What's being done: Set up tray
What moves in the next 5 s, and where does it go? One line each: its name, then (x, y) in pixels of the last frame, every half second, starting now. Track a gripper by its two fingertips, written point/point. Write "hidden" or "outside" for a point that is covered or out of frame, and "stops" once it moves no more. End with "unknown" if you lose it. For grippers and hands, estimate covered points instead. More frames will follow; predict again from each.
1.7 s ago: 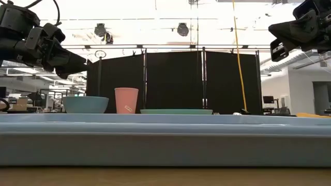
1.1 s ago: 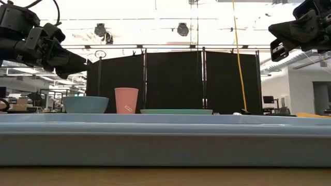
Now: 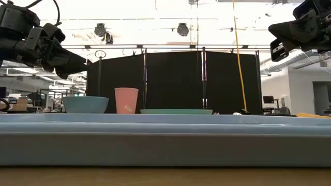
robot's left gripper: (92, 67)/(87, 60) (92, 67)/(87, 60) (92, 67)/(87, 60) (92, 67)/(87, 60) (93, 61)/(89, 56) (93, 60)/(89, 55) (94, 59)/(91, 53) (107, 51)/(110, 47) (115, 75)/(122, 72) (114, 85)/(121, 84) (118, 90)/(124, 88)
robot's right gripper: (276, 35)/(276, 35) (276, 35)/(276, 35) (276, 35)/(276, 35) (276, 35)/(276, 35) (276, 35)/(276, 35) (276, 15)/(276, 15) (268, 18)/(268, 18) (256, 34)/(256, 34) (259, 47)/(259, 47) stops

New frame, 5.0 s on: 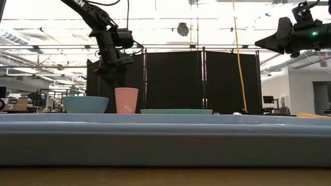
pink cup: (126, 102) (127, 102) (127, 99) (101, 82) (73, 71) (60, 94) (58, 96) (58, 96) (61, 96) stops
robot's left gripper: (118, 90)/(124, 88) (117, 96)/(124, 95) (124, 93)/(124, 93) (109, 61)/(109, 61) (68, 67)/(68, 67) (60, 84)/(60, 84) (58, 84)/(59, 83) (59, 85)/(61, 83) (80, 63)/(81, 61) (103, 42)/(105, 40) (102, 51)/(103, 48)
robot's right gripper: (258, 47)/(258, 47) (258, 47)/(258, 47) (258, 48)/(258, 48) (258, 48)/(258, 48) (258, 48)/(258, 48) (258, 49)/(258, 49) (258, 50)/(258, 50) (258, 51)/(258, 51) (258, 51)/(258, 51) (258, 52)/(258, 52) (240, 50)/(240, 50)

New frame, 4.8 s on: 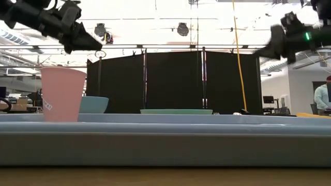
green plate: (176, 113) (176, 113) (176, 113) (176, 113) (176, 113) (176, 113) (176, 113) (173, 113) (182, 109) (170, 77) (176, 91)
robot's left gripper: (103, 48)/(104, 45) (102, 51)/(103, 48) (103, 48)/(104, 45) (103, 48)/(104, 45) (103, 49)/(104, 46) (101, 62)/(102, 58) (99, 68)/(100, 64) stops
robot's right gripper: (254, 50)/(254, 50) (212, 61)/(212, 61) (203, 83)/(203, 83) (204, 89)/(206, 89) (204, 103)/(207, 102) (203, 102)/(206, 102) (206, 106)/(210, 106) (204, 110)/(207, 110) (200, 111)/(200, 111) (186, 72)/(186, 72) (179, 70)/(179, 70)

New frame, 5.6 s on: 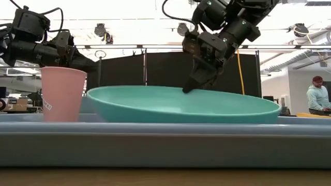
green plate: (184, 107) (177, 81) (132, 72) (113, 88) (108, 98) (102, 107) (102, 109) stops
robot's left gripper: (99, 67)/(100, 64) (99, 67)/(100, 64) (99, 67)/(100, 64) (99, 68)/(99, 64) (99, 68)/(99, 64) (101, 54)/(100, 49) (101, 59)/(98, 54) (111, 73)/(109, 71) (124, 97)/(124, 97) (114, 113)/(114, 113) (102, 126)/(102, 126)
robot's right gripper: (185, 89)/(185, 89) (178, 81)/(178, 81) (154, 81)/(154, 81) (145, 92)/(145, 93) (137, 80)/(139, 85) (149, 10)/(149, 16) outside/(209, 2) (210, 3)/(212, 7) stops

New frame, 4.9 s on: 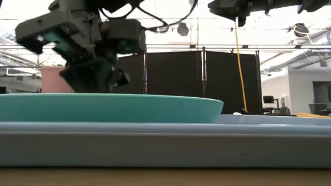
green plate: (102, 111) (107, 111) (72, 111) (63, 111) stops
robot's left gripper: (105, 120)/(105, 120) (90, 135)/(90, 135) (62, 130)/(62, 130) (65, 124)/(65, 124) (96, 55)/(94, 54) (91, 48)/(92, 48) (68, 73)/(73, 73) (71, 86)/(80, 86) (64, 98)/(74, 98) (63, 104)/(72, 103) (74, 100)/(75, 100)

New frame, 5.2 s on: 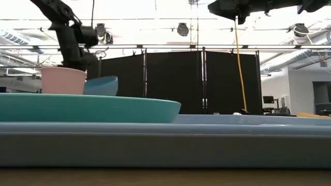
blue bowl: (94, 90) (98, 45) (86, 20) (62, 39) (58, 64) (63, 74) (67, 72) (71, 72) stops
robot's left gripper: (82, 89)/(82, 89) (101, 45)/(102, 45) (86, 34)/(86, 34) (66, 60)/(66, 59) (67, 79)/(67, 79) (67, 81)/(67, 81) (68, 81)/(68, 80) (77, 78)/(76, 73) (113, 23)/(114, 21) (109, 42)/(110, 39) (109, 46)/(110, 44)
robot's right gripper: (210, 2)/(211, 6) (210, 1)/(211, 5) (210, 0)/(211, 4) (210, 0)/(211, 4) (210, 0)/(211, 4) (210, 0)/(211, 4) (210, 0)/(211, 4) (210, 1)/(211, 6) (221, 0)/(221, 5) (266, 55)/(267, 59) (307, 81)/(309, 85)

